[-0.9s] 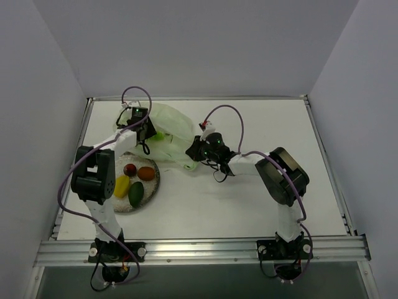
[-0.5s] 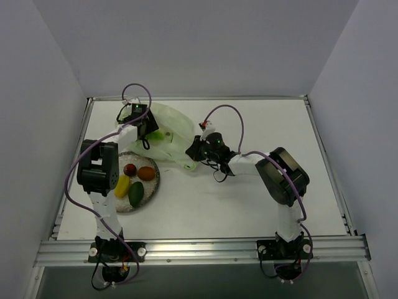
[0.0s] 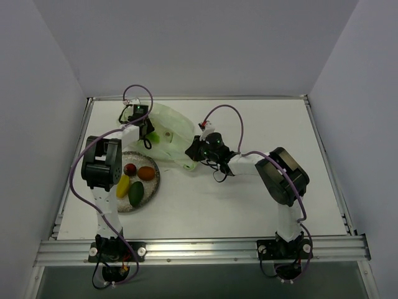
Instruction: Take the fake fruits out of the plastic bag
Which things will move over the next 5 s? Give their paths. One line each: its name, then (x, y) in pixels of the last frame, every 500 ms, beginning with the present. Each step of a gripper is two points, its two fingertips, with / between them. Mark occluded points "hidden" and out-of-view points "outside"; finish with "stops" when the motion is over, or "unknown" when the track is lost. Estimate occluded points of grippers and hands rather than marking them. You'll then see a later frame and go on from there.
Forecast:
light green plastic bag: (160, 133) (159, 133) (157, 131) (152, 128) (154, 130) (155, 132) (156, 132) (158, 133) stops
green grape bunch: (150, 135) (145, 129) (159, 133) (148, 133) (126, 141) (110, 164) (113, 174) stops
dark red apple: hidden hidden hidden (146, 138) (155, 137) (157, 139) (158, 140) (158, 141) (158, 141) (157, 141) (157, 137)
robot's left gripper: (148, 129)/(151, 127) (147, 123)/(148, 123) (160, 127)/(161, 127) (150, 124)/(151, 123) (120, 135)/(121, 134) (107, 157)/(108, 156) (103, 164)/(113, 154) (153, 134)/(159, 131) (155, 134)/(167, 130) (155, 139)/(167, 136) (156, 133)/(166, 130)
robot's right gripper: (186, 152)/(186, 152) (186, 152)/(186, 152) (184, 145)/(184, 145) (182, 134)/(182, 134) (185, 143)/(185, 143) (188, 143)/(188, 143) (188, 143)/(188, 143) (187, 148)/(187, 148) stops

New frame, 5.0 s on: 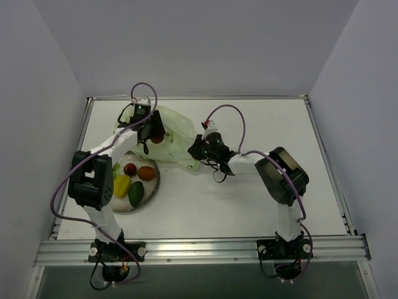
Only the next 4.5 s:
light green plastic bag: (160, 135) (158, 134) (156, 134) (157, 135) (157, 135) (157, 135) (159, 133) (157, 128) (154, 125) (153, 125)
dark red apple: (157, 137) (130, 145) (109, 187) (113, 201) stops
robot's left gripper: (156, 133)/(166, 130) (126, 139)/(135, 134) (105, 189)/(112, 179) (107, 203)/(114, 191) (102, 192)/(114, 176) (110, 159)/(124, 146) (129, 134)/(143, 124) (130, 132)/(143, 123) (116, 120)/(131, 108) (123, 125)/(141, 116)
robot's right gripper: (189, 150)/(189, 150) (188, 148)/(188, 148) (189, 151)/(189, 151) (189, 151)/(189, 151) (189, 151)/(189, 151) (189, 150)/(189, 150) (189, 151)/(189, 151) (179, 140)/(181, 140) (167, 129)/(183, 127) (177, 106)/(196, 104)

